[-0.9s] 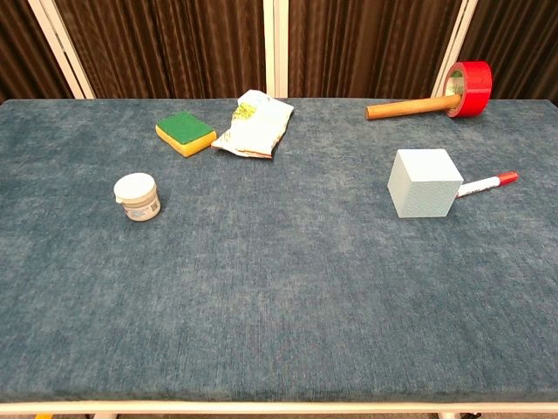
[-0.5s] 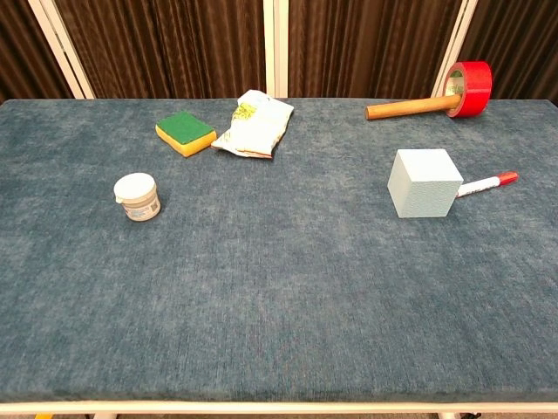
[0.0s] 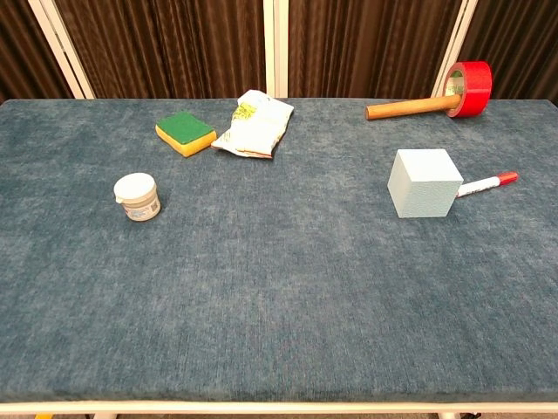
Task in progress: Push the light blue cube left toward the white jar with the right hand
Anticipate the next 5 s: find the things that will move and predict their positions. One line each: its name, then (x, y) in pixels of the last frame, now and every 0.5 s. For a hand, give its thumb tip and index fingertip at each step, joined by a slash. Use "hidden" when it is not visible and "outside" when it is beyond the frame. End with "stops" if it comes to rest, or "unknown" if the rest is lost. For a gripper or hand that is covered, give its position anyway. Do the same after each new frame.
light blue cube: (424, 182) (424, 182) (424, 182) (424, 182) (423, 182) (423, 182) (384, 181) (335, 181) (312, 181) (289, 182) (240, 184)
white marker with red cap: (480, 186) (480, 186) (480, 186) (480, 186) (482, 182) (497, 181) (456, 181) (411, 182) (384, 181) (357, 178) (313, 174)
five-fingered robot hand: outside outside (493, 194)/(478, 175) (489, 195)/(474, 179) (491, 188)/(482, 177) (506, 187)/(498, 176) (461, 187)/(453, 176) (419, 187)/(412, 177) (395, 186)/(389, 175) (368, 183)/(361, 171) (322, 180)/(315, 168)

